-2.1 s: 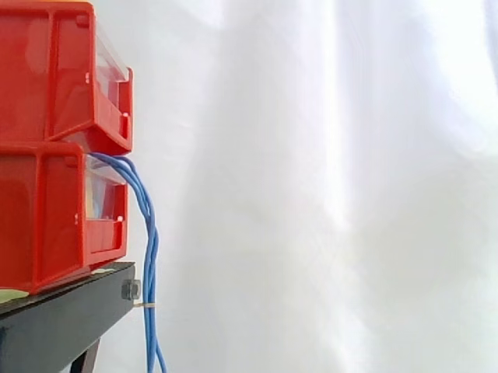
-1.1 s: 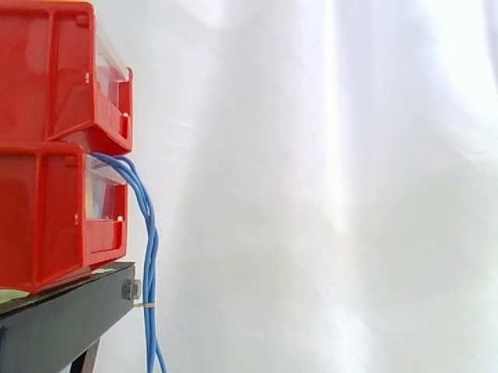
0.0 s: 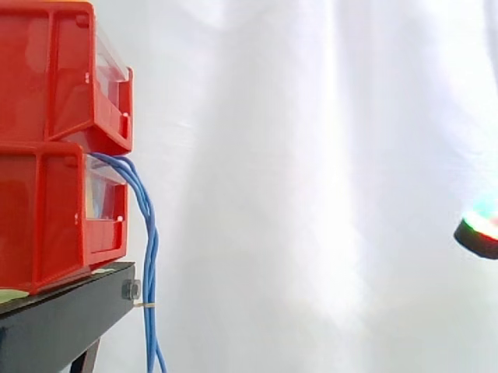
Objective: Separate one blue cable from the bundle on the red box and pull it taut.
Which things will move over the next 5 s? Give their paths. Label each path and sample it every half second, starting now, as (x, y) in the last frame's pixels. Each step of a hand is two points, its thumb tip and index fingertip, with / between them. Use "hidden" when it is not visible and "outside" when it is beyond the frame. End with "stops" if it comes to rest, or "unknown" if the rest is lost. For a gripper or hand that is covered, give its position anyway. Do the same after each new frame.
blue cable: (154, 247) (154, 247) (154, 247) (154, 247) (151, 248) (148, 248) (154, 246) (199, 234) (243, 222) (281, 206) (294, 170)
blue cable: (152, 242) (152, 242) (152, 242) (152, 242) (149, 242) (146, 242) (153, 240) (200, 229) (248, 217) (287, 201) (296, 163)
blue cable: (149, 244) (149, 244) (149, 244) (149, 244) (147, 244) (143, 244) (148, 241) (190, 227) (231, 213) (267, 194) (279, 155)
robot hand with glowing fingertips: (496, 159)/(482, 216) (496, 173)/(430, 226) (436, 219)/(348, 284) (334, 246)/(251, 308) (275, 270)/(196, 328) (227, 293)/(152, 347) (196, 302)/(126, 353) (233, 256)/(171, 307) (270, 211)/(217, 262) (301, 170)/(255, 217) (308, 145)/(263, 173)

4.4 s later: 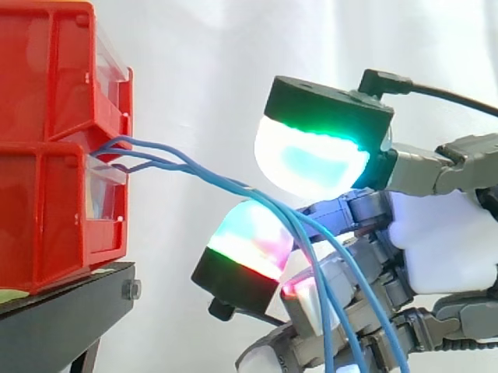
blue cable: (279, 213) (292, 177) (303, 124) (312, 113) (320, 147) (324, 161) (326, 160) (328, 160) (330, 161) (338, 166) (344, 167)
blue cable: (286, 208) (294, 170) (306, 117) (313, 104) (315, 138) (317, 150) (318, 147) (320, 147) (323, 148) (332, 155) (336, 155)
blue cable: (265, 202) (277, 163) (284, 106) (291, 96) (300, 133) (304, 146) (306, 143) (308, 144) (310, 147) (322, 156) (326, 158)
robot hand with glowing fingertips: (300, 175)/(253, 225) (307, 150)/(261, 182) (302, 89)/(260, 120) (289, 67)/(261, 104) (294, 108)/(266, 139) (302, 122)/(268, 151) (307, 119)/(270, 149) (314, 121)/(271, 148) (324, 126)/(272, 148) (321, 132)/(287, 161) (332, 139)/(293, 164)

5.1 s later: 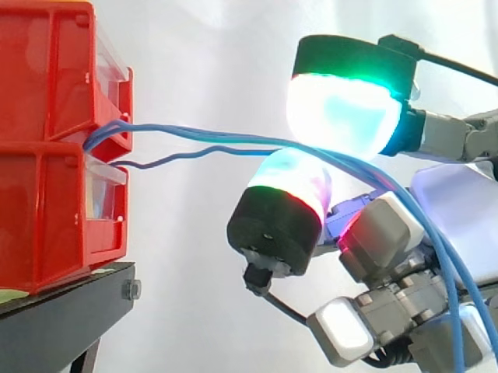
blue cable: (345, 167) (350, 152) (353, 145) (351, 153) (350, 161) (350, 168) (350, 171) (352, 170) (354, 169) (355, 164) (359, 145)
blue cable: (336, 155) (339, 139) (341, 133) (341, 142) (341, 152) (341, 163) (341, 166) (343, 164) (344, 163) (346, 157) (352, 137)
blue cable: (327, 158) (332, 142) (334, 135) (331, 142) (331, 151) (334, 161) (335, 163) (339, 167) (340, 167) (340, 161) (346, 142)
robot hand with glowing fingertips: (335, 140)/(294, 165) (334, 122)/(291, 148) (327, 111)/(289, 140) (313, 110)/(288, 148) (323, 123)/(297, 159) (348, 146)/(313, 172) (359, 153)/(318, 175) (359, 134)/(318, 179) (353, 140)/(318, 180) (356, 146)/(317, 171) (371, 122)/(318, 150)

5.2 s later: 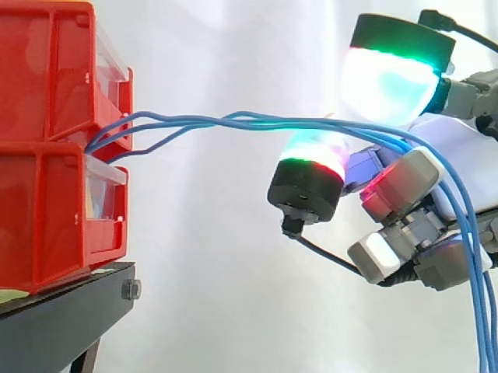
blue cable: (363, 134) (364, 129) (367, 127) (368, 120) (367, 113) (367, 105) (366, 126) (356, 183) (347, 205) stops
blue cable: (356, 125) (356, 120) (359, 116) (355, 119) (349, 123) (344, 127) (139, 241) stops
blue cable: (350, 132) (350, 124) (357, 123) (342, 128) (323, 134) (303, 140) (119, 252) (78, 258) stops
robot hand with glowing fingertips: (379, 107)/(319, 139) (361, 103)/(325, 134) (342, 99)/(328, 130) (344, 95)/(332, 124) (351, 90)/(336, 116) (358, 86)/(340, 109) (365, 110)/(339, 131) (385, 183)/(360, 199) (392, 210)/(363, 225) stops

